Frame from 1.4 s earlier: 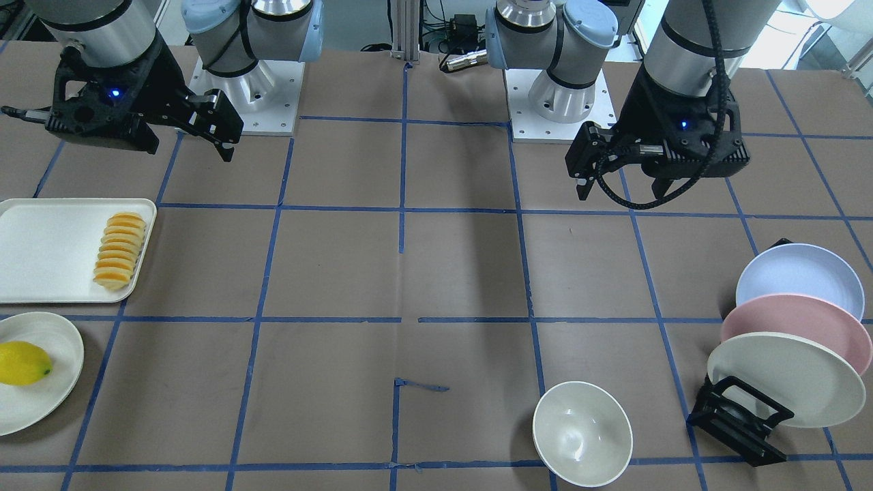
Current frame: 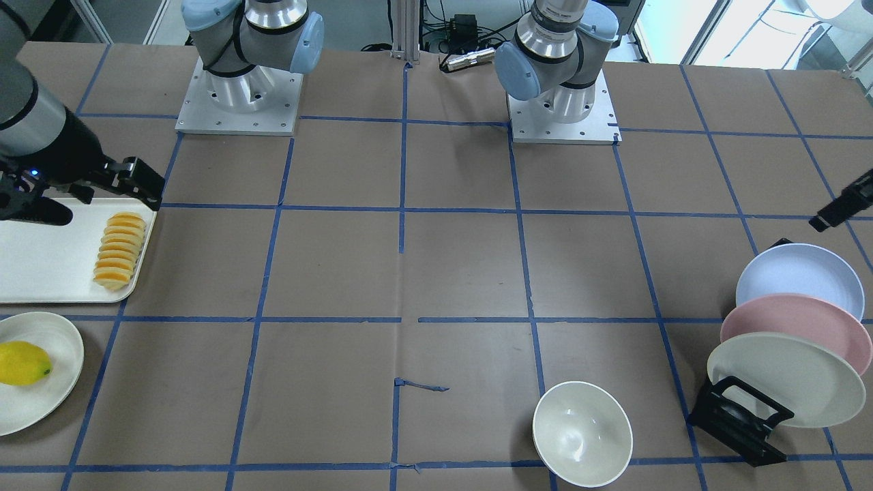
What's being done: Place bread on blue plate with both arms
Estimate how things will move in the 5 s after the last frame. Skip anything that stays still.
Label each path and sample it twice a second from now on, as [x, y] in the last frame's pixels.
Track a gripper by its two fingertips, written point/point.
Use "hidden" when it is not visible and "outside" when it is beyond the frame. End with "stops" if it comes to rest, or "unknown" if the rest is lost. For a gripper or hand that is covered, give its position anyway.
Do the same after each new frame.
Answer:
sliced yellow bread loaf: [119, 250] [119, 250] [119, 250] [119, 250] [102, 242] [86, 235] [126, 240] [174, 247] [286, 256] [338, 278] [386, 300]
blue plate: [799, 288] [799, 288] [799, 288] [799, 288] [790, 261] [777, 235] [641, 242] [510, 253] [412, 295] [409, 306] [406, 316]
robot's left gripper: [869, 211]/[830, 240] outside/[846, 284] [867, 258]/[835, 289] [846, 266]/[834, 278] [839, 257]/[839, 257] [821, 214]/[821, 214] [717, 230]/[717, 230] [559, 252]/[559, 252] [467, 290]/[467, 290] [457, 317]/[457, 317] [508, 320]/[468, 321]
robot's right gripper: [148, 216]/[86, 210] [132, 249]/[76, 246] [131, 262]/[81, 260] [136, 263]/[92, 262] [116, 259]/[107, 258] [75, 244]/[66, 244] [72, 247]/[65, 246] [174, 258]/[167, 257] [281, 266]/[275, 266] [345, 297]/[338, 296] [386, 305]/[380, 305]

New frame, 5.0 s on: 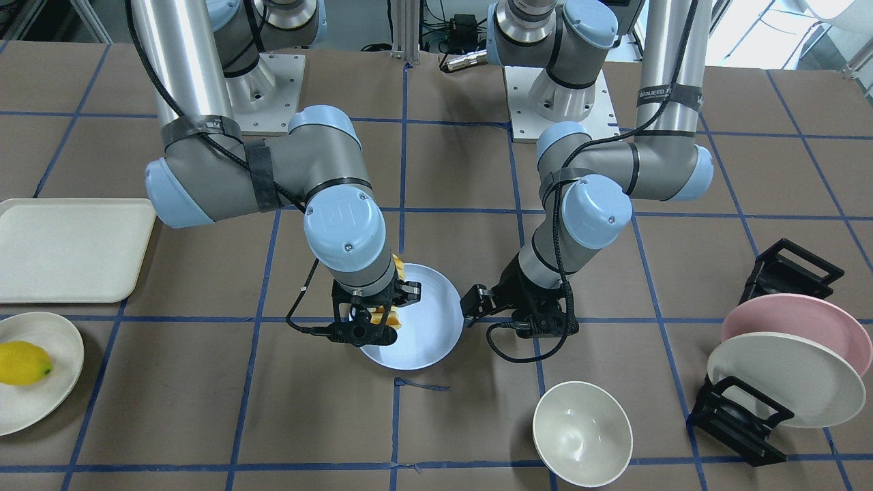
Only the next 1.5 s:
sliced yellow bread loaf: [386, 299] [389, 312] stops
robot's left gripper: [504, 321]/[465, 322] [559, 278]/[505, 284] [591, 200]/[530, 206] [597, 175]/[535, 180]
robot's right gripper: [384, 305]/[379, 305] [400, 309]/[387, 309] [416, 311]/[371, 309] [357, 287]/[299, 282]

